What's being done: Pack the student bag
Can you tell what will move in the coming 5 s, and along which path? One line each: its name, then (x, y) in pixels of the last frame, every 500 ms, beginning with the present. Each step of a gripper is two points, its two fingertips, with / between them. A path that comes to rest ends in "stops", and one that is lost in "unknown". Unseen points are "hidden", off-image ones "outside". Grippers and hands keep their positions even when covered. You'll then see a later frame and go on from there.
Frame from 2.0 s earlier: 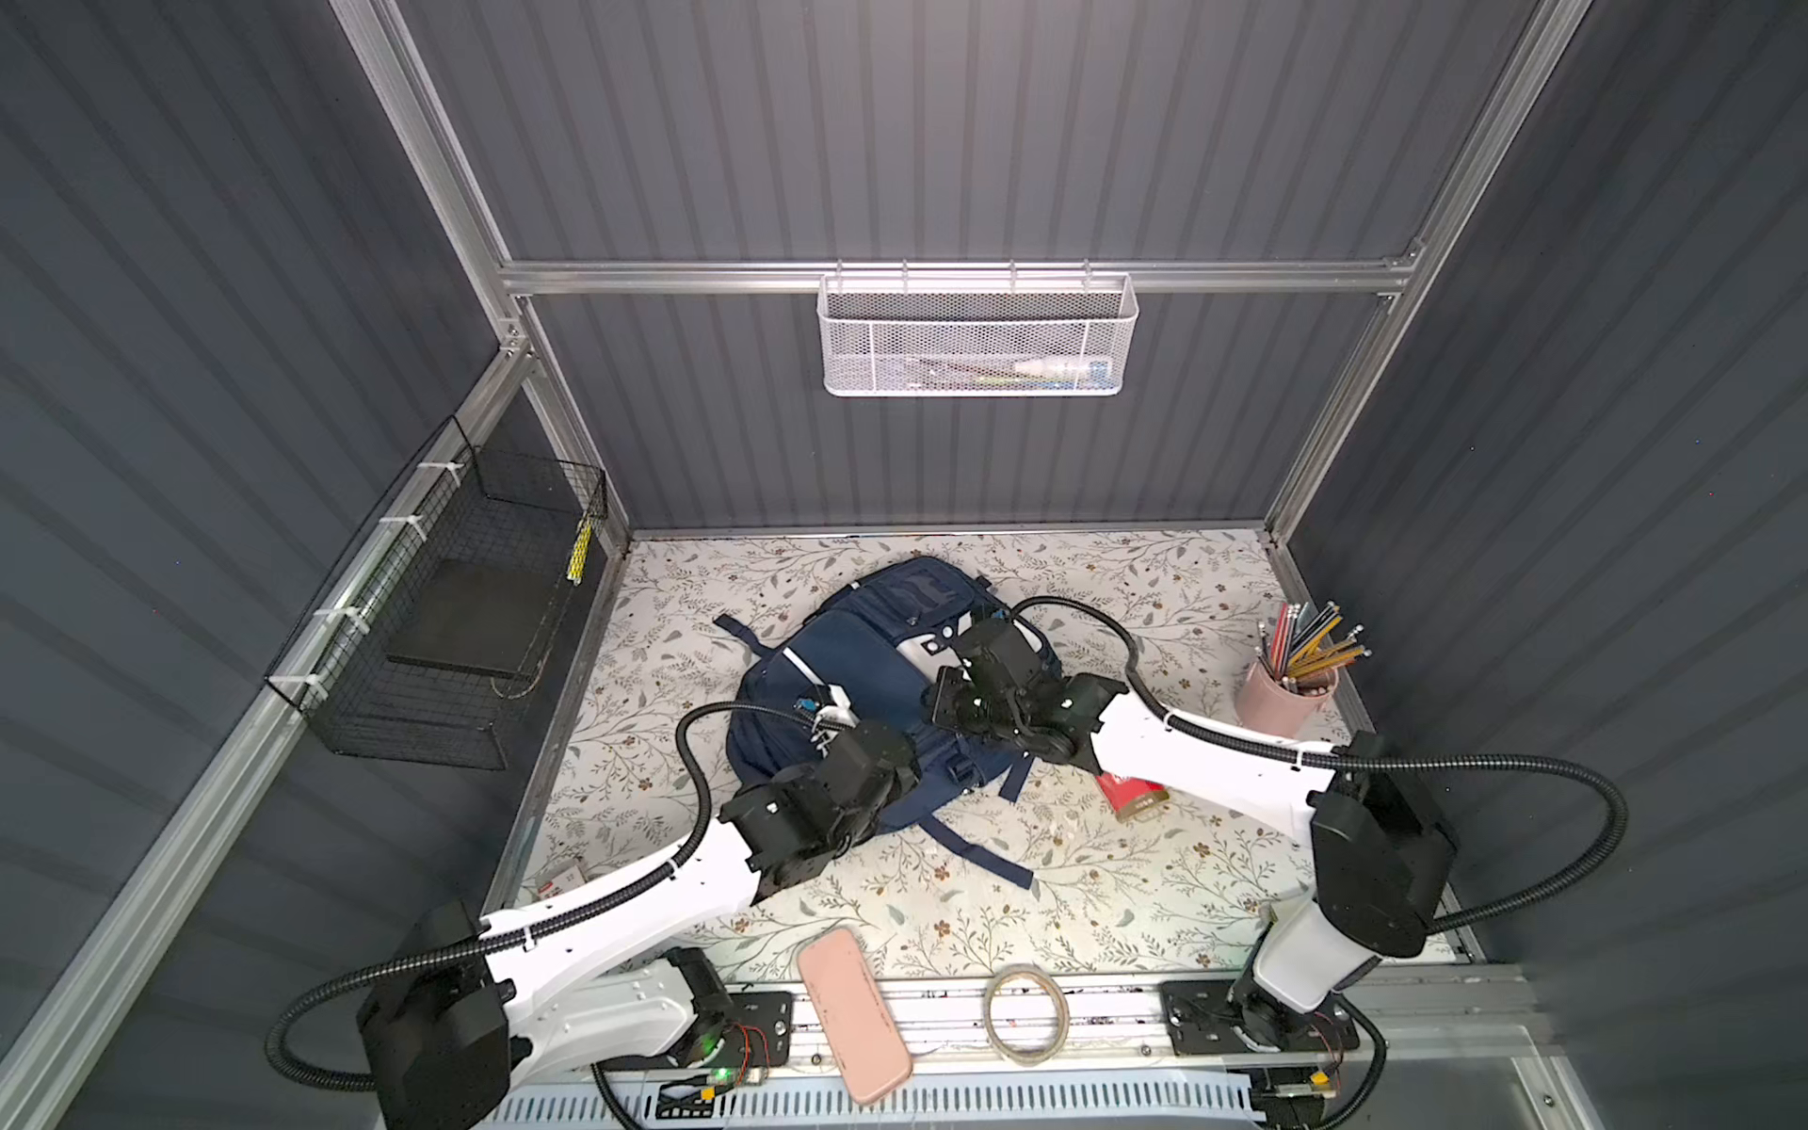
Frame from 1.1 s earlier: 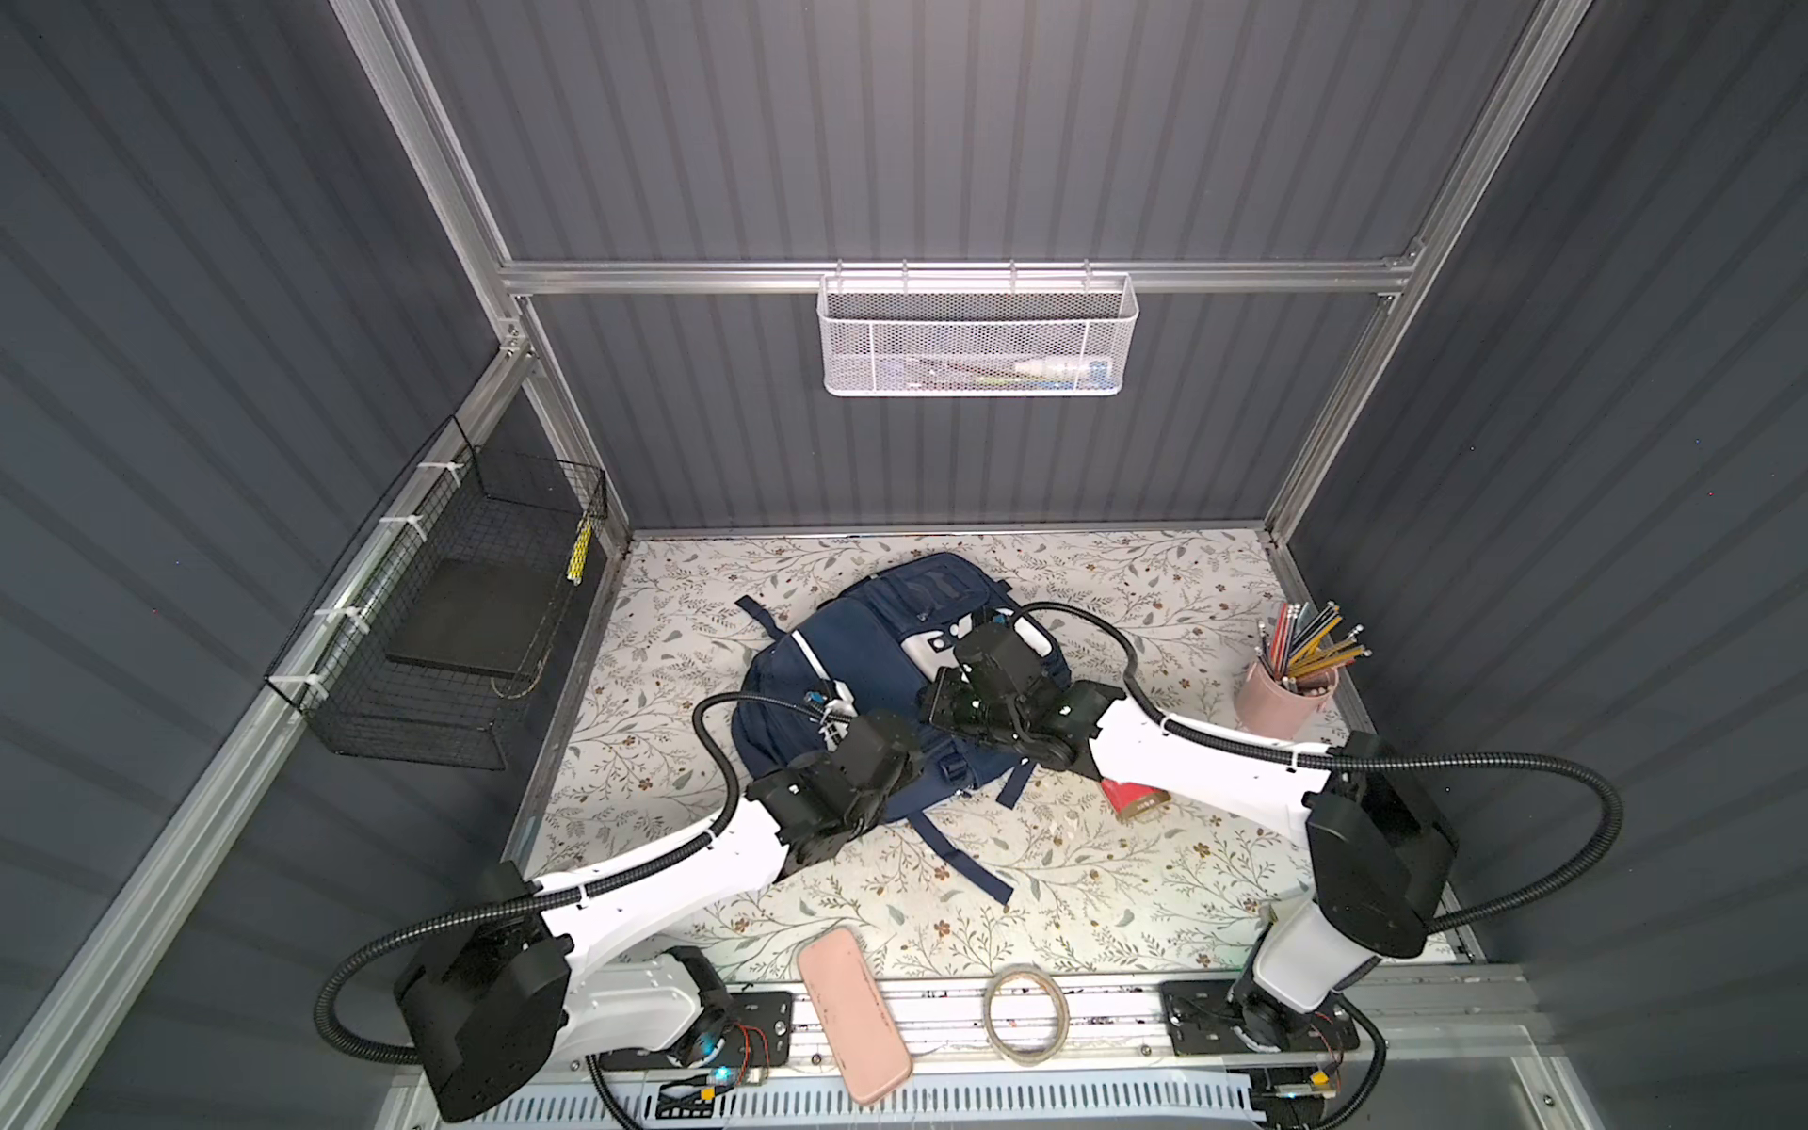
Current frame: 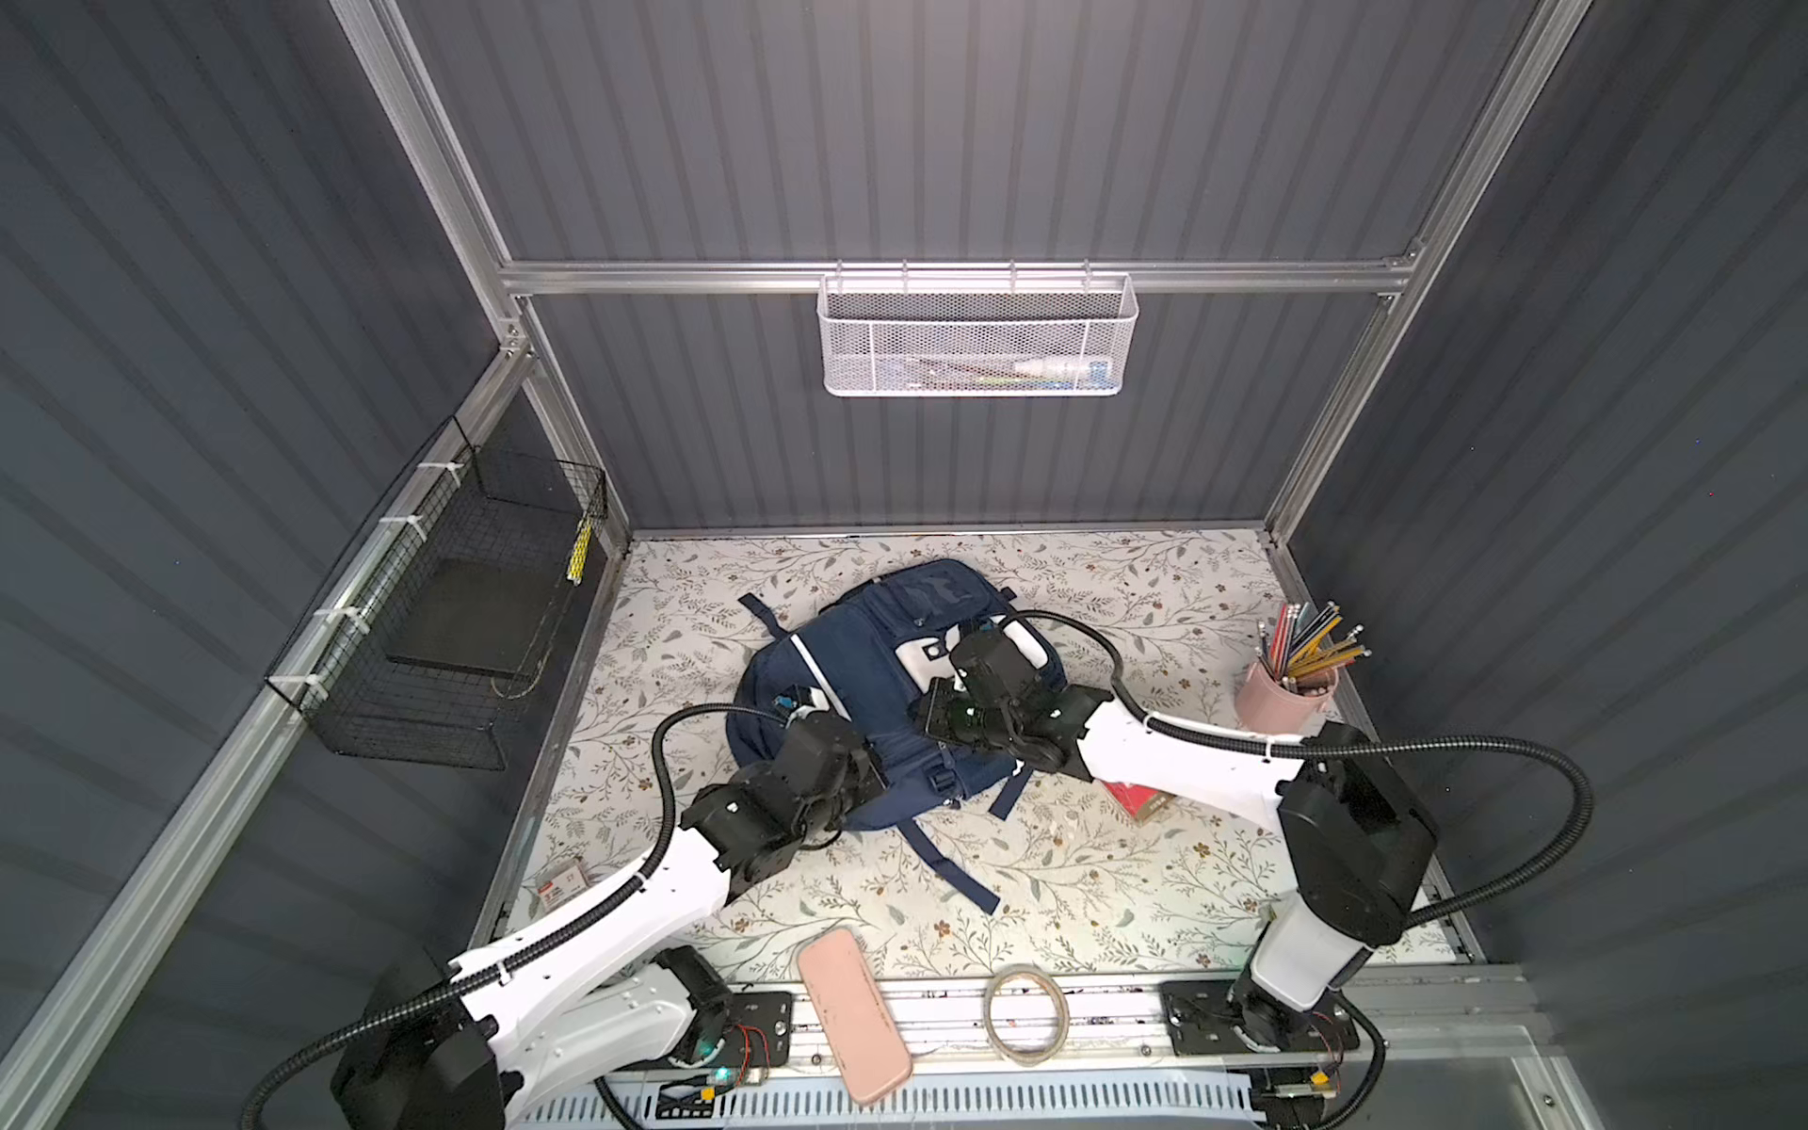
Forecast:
robot's left gripper: (879, 760)/(880, 759) (867, 773)/(886, 765) (878, 767)/(882, 766) (845, 771)/(847, 771) (827, 759)/(828, 759) (864, 776)/(865, 776) (877, 774)/(878, 774) (861, 775)/(863, 775) (840, 762)/(841, 762) (852, 763)/(854, 763) (886, 773)/(888, 773)
robot's right gripper: (910, 712)/(912, 712) (909, 714)/(911, 715) (909, 716)/(911, 717) (910, 715)/(912, 715) (920, 702)/(922, 703) (920, 677)/(944, 680) (884, 733)/(930, 743) (909, 728)/(912, 729) (966, 703)/(969, 704) (947, 652)/(978, 658) (889, 703)/(935, 711)

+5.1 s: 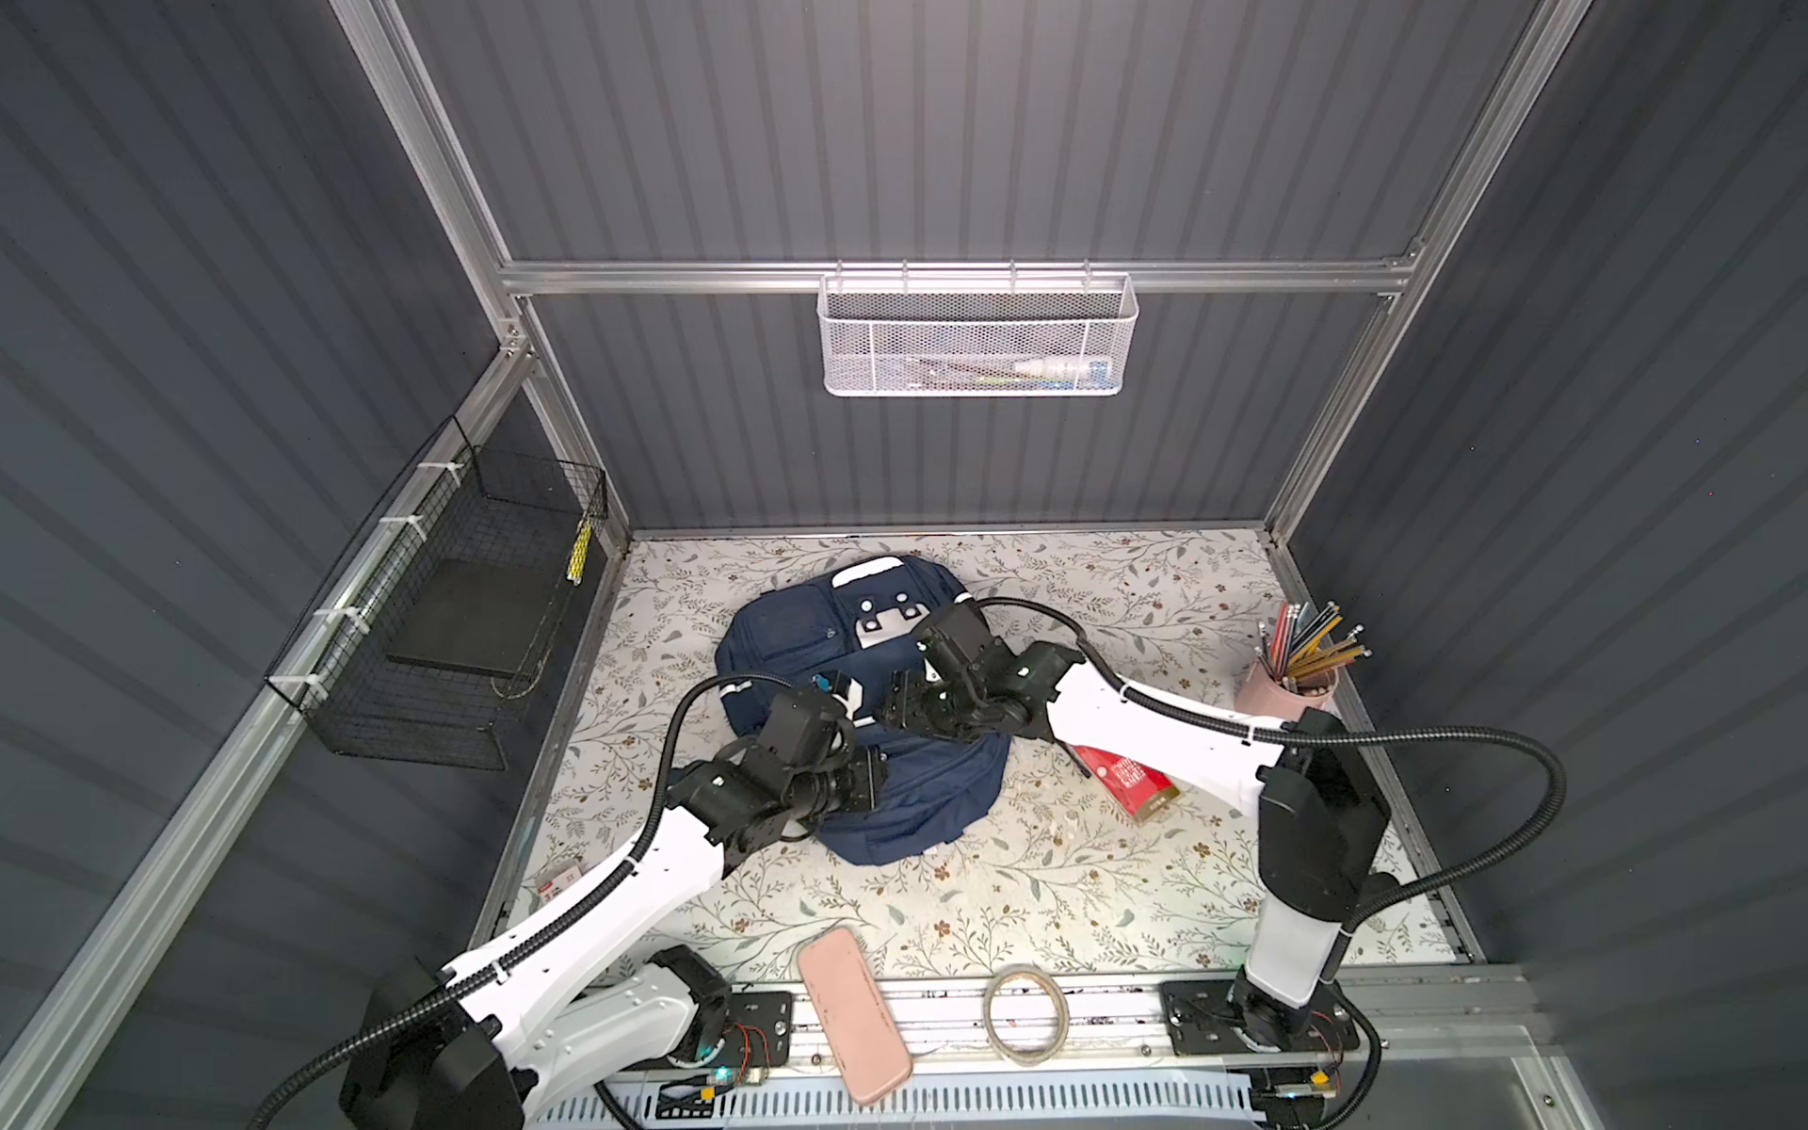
robot's left gripper: (887, 773)/(888, 773) (885, 775)/(886, 775) (885, 771)/(885, 771) (883, 776)/(884, 776) (844, 778)/(845, 778) (806, 752)/(807, 752) (812, 745)/(813, 745) (782, 726)/(825, 716) (885, 717)/(952, 746) (901, 711)/(944, 738) (920, 705)/(922, 706)
robot's right gripper: (873, 715)/(918, 724) (889, 731)/(934, 745) (888, 745)/(935, 762) (897, 739)/(918, 747) (919, 725)/(922, 726) (940, 716)/(943, 716) (942, 709)/(944, 708) (945, 707)/(984, 696) (1022, 690)/(1087, 694) (1074, 742)/(1139, 757) (1079, 752)/(1143, 769)

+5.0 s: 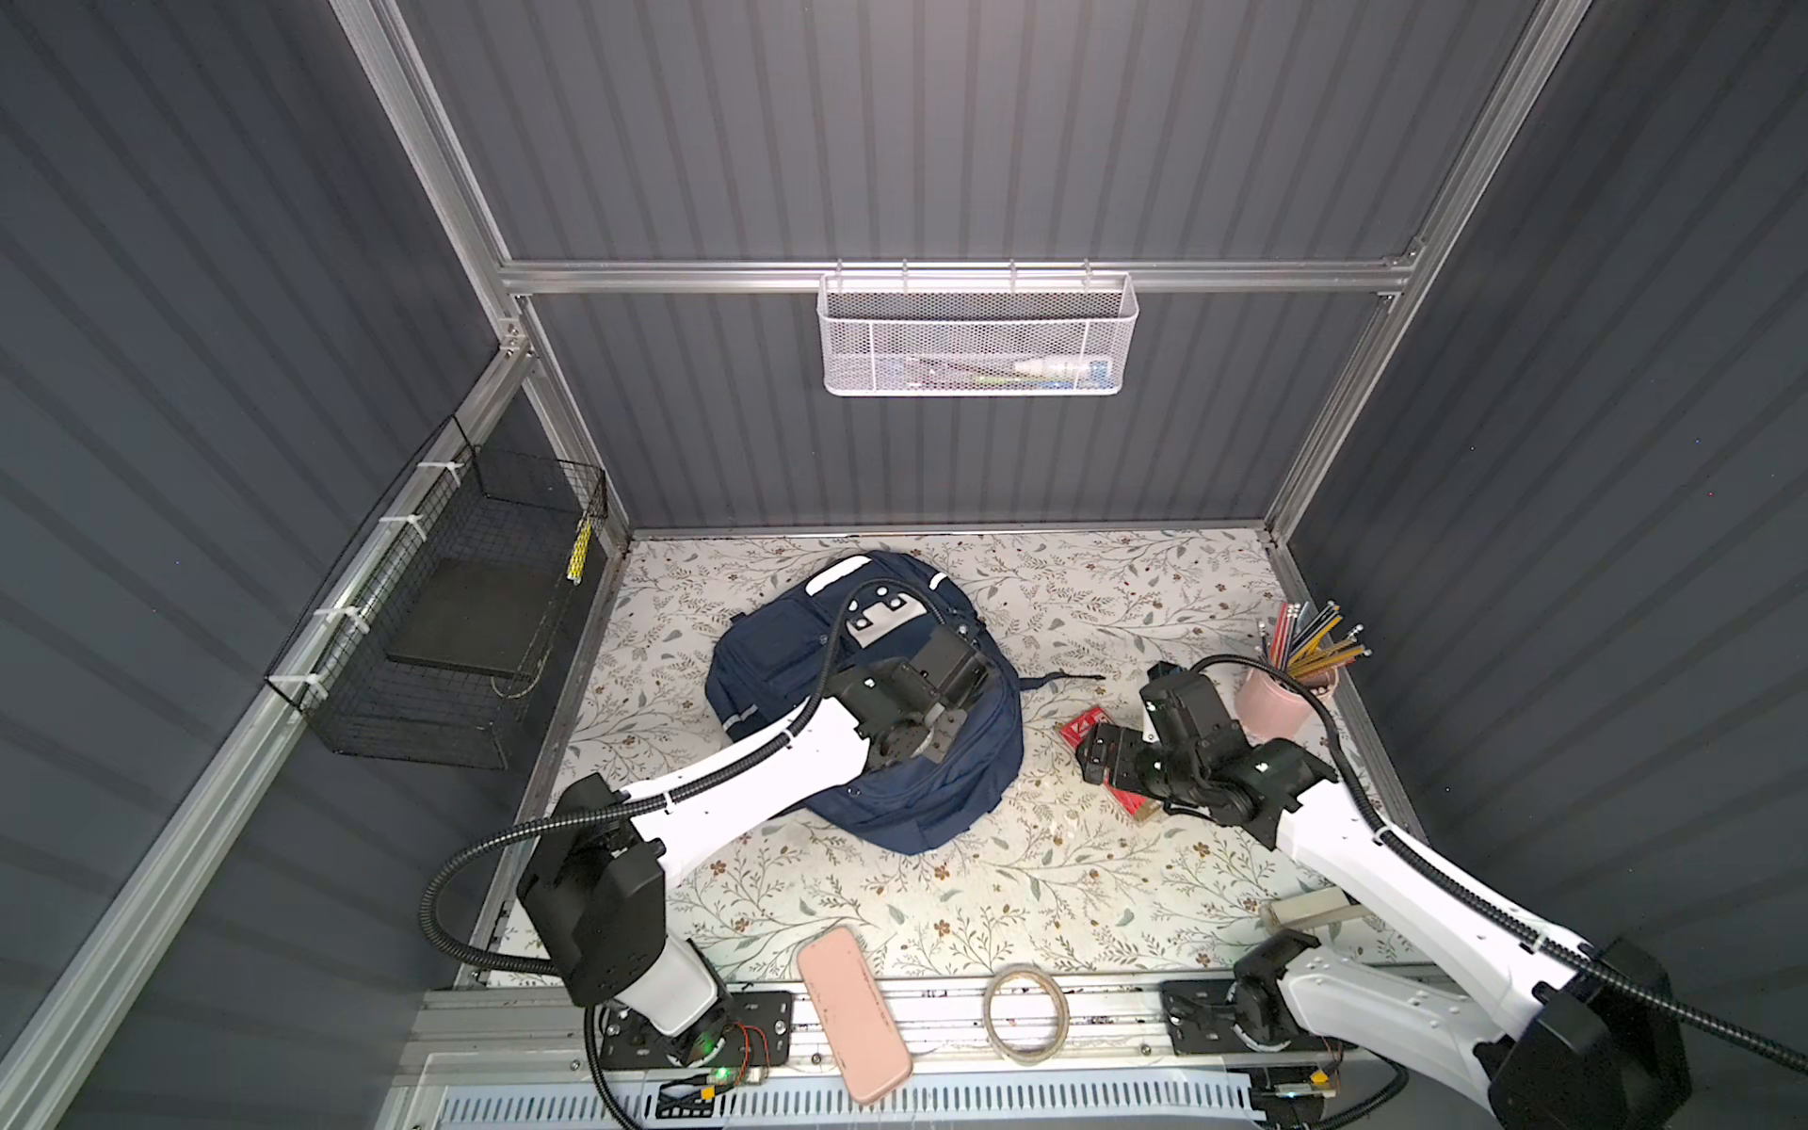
flat red box: (1116, 763) (1116, 763) (1120, 749) (1127, 744) (1129, 741) (1128, 738) (1129, 732) (1145, 717) (1120, 712) (1062, 717) (1003, 722)
robot's left gripper: (920, 705)/(922, 706) (923, 697)/(925, 697) (974, 720)/(1012, 729) (1074, 756)/(1087, 758) (1104, 743)/(1118, 745) (1100, 740)/(1110, 742) (1101, 738)/(1109, 739) (1106, 733)/(1122, 736) (1012, 644)/(1077, 675) (932, 727)/(940, 733) (926, 689)/(927, 689)
robot's right gripper: (1079, 752)/(1143, 769) (1125, 751)/(1188, 782) (1104, 769)/(1159, 798) (1129, 749)/(1174, 785) (1146, 742)/(1168, 765) (1135, 736)/(1152, 755) (1115, 725)/(1123, 736) (1135, 736)/(1138, 738) (1132, 704)/(1135, 706) (1089, 717)/(1092, 719) (1007, 727)/(1010, 729)

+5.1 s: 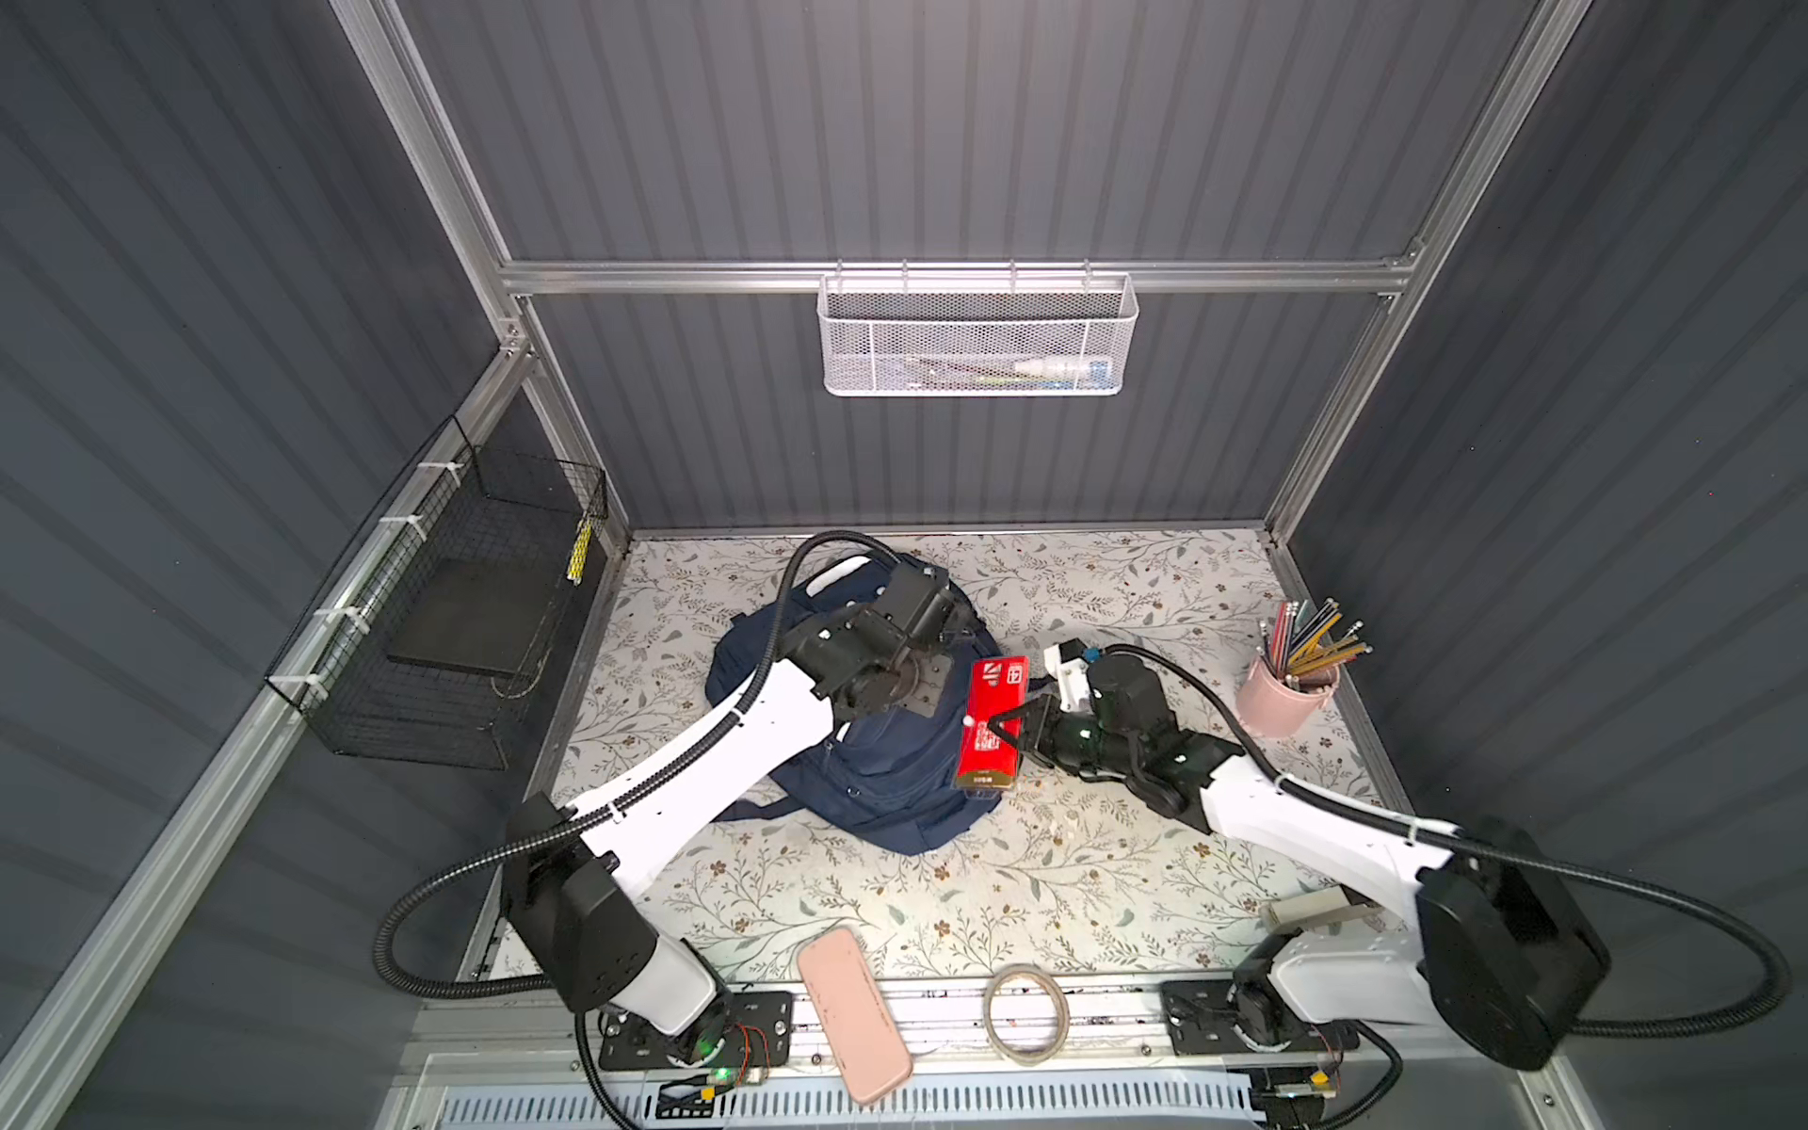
navy blue backpack: (867, 698) (872, 703) (876, 703) (891, 714) (915, 732) (915, 732) (913, 729) (906, 729) (909, 726) stops
robot's left gripper: (920, 672)/(921, 673) (943, 663)/(944, 664) (939, 652)/(941, 652) (961, 665)/(962, 666) (966, 675)/(972, 675) (920, 675)/(977, 668) (891, 759)/(932, 738) (892, 762)/(929, 738) (869, 767)/(920, 736) (905, 772)/(918, 763) (910, 763)/(912, 762)
robot's right gripper: (989, 725)/(992, 727) (918, 682)/(920, 684) (884, 682)/(889, 686) (919, 701)/(949, 720) (964, 713)/(1001, 733) (1037, 746)/(1076, 768) (952, 800)/(984, 800) (950, 826)/(976, 825) (987, 784)/(1012, 788) (949, 835)/(976, 831) (940, 820)/(962, 817)

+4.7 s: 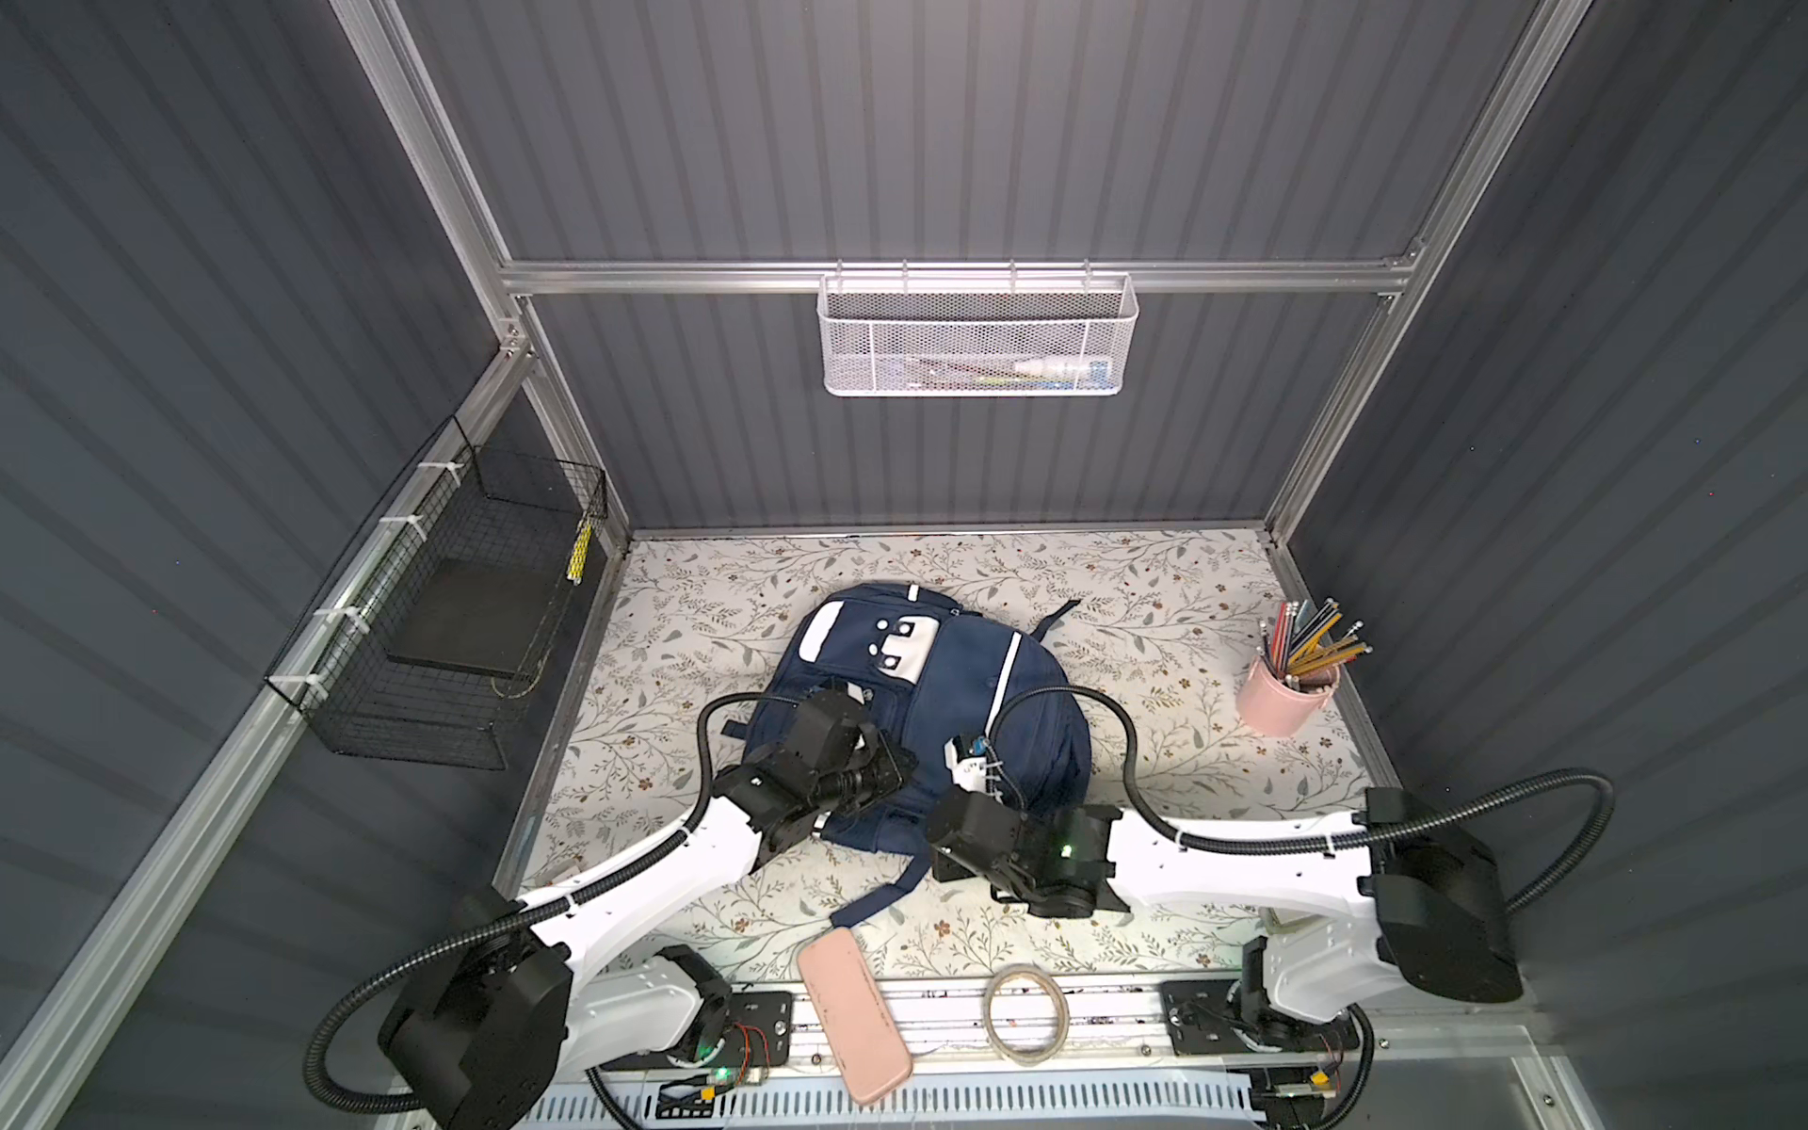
robot's left gripper: (911, 764)/(917, 760) (910, 763)/(912, 762) (910, 762)/(912, 761) (908, 761)/(909, 760) (907, 764)/(911, 762) (871, 726)/(875, 723) (847, 746)/(871, 720) (874, 751)/(876, 748) (869, 748)/(871, 745) (855, 739)/(857, 736) (803, 697)/(828, 665)
robot's right gripper: (926, 826)/(951, 822) (946, 830)/(977, 827) (946, 824)/(949, 823) (998, 819)/(1001, 819) (1035, 776)/(1038, 775) (972, 818)/(974, 817) (883, 800)/(886, 799) (898, 803)/(901, 803) (993, 776)/(996, 776) (1014, 760)/(1016, 760) (917, 795)/(920, 794)

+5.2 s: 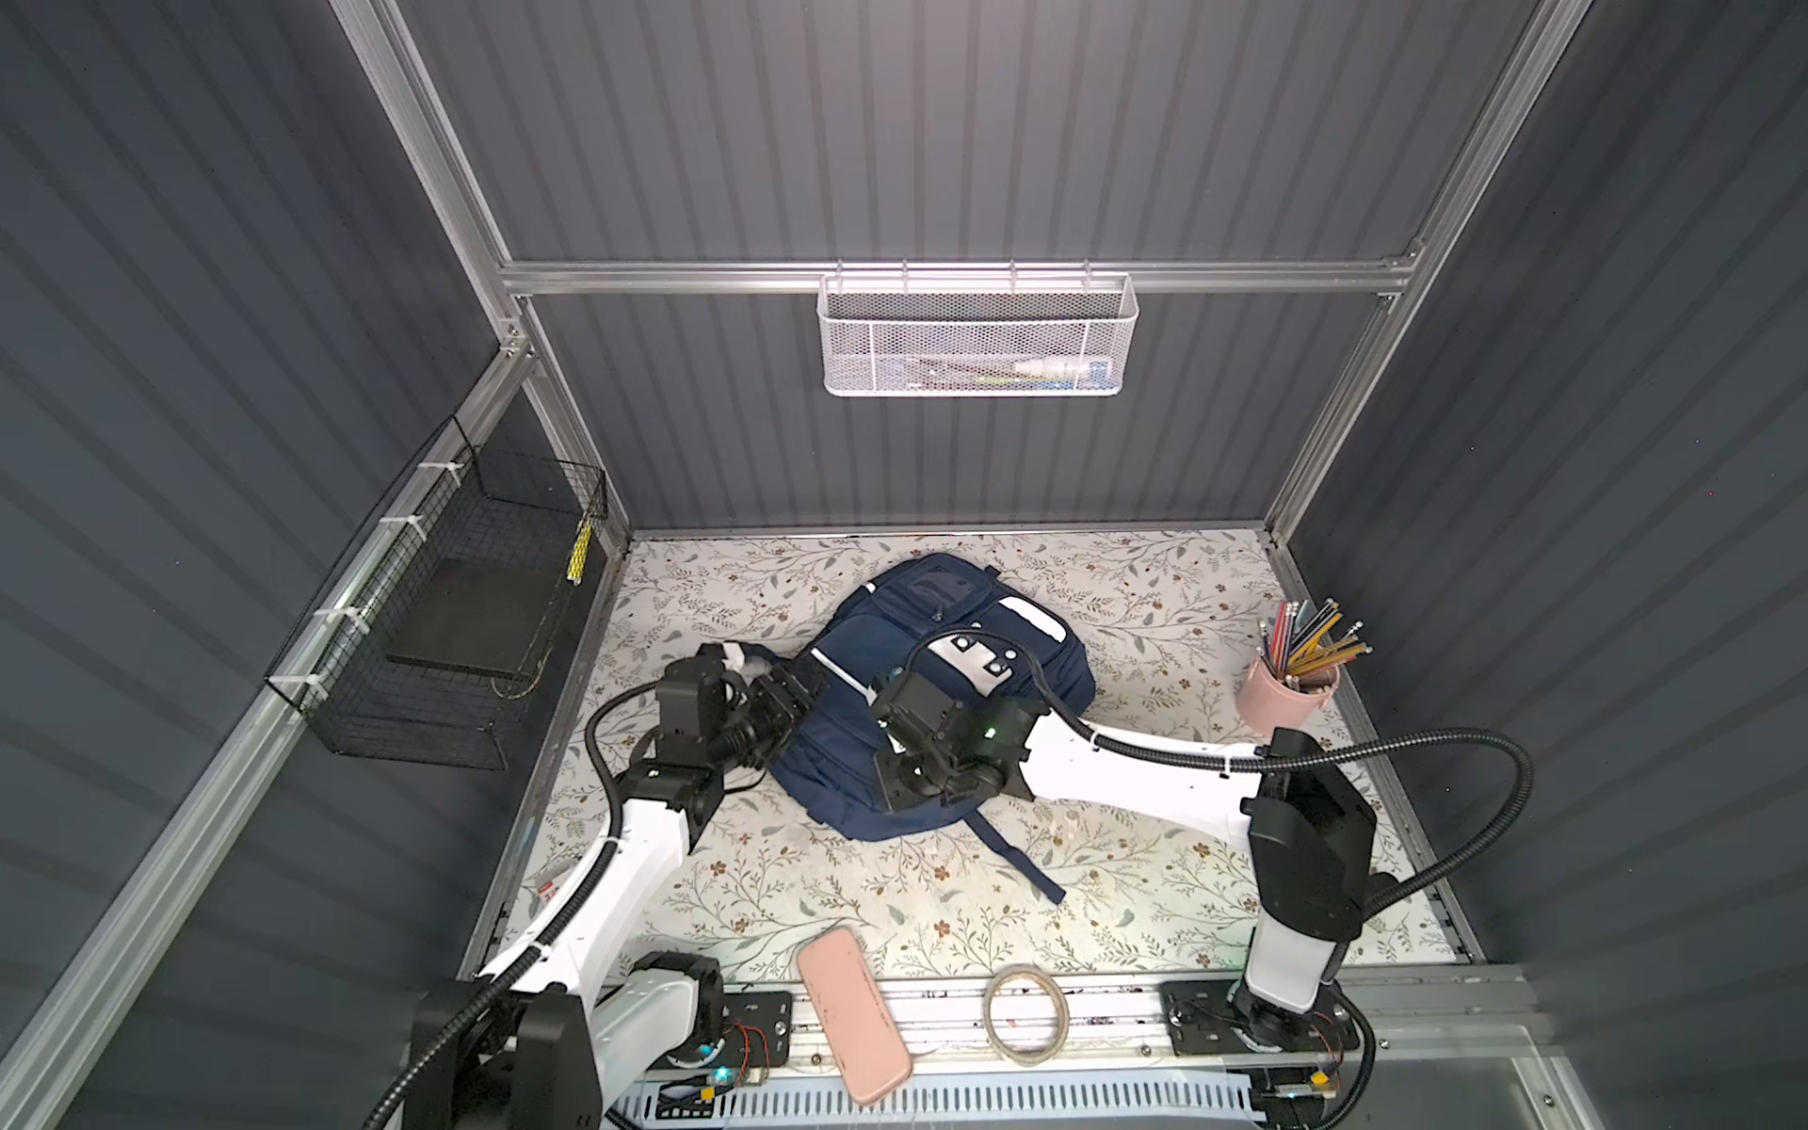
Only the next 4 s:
robot's left gripper: (807, 711)/(829, 678) (858, 732)/(861, 726) (856, 731)/(857, 730) (864, 723)/(865, 723) (838, 724)/(869, 682) (729, 676)/(798, 659) (693, 709)/(762, 702) (711, 697)/(776, 695) (704, 684)/(768, 681)
robot's right gripper: (880, 783)/(882, 782) (879, 792)/(882, 791) (934, 789)/(937, 789) (964, 752)/(967, 752) (1001, 729)/(1039, 720) (1148, 688)/(1225, 699) (1198, 713)/(1273, 727) (1172, 673)/(1241, 679) (1173, 671)/(1240, 678)

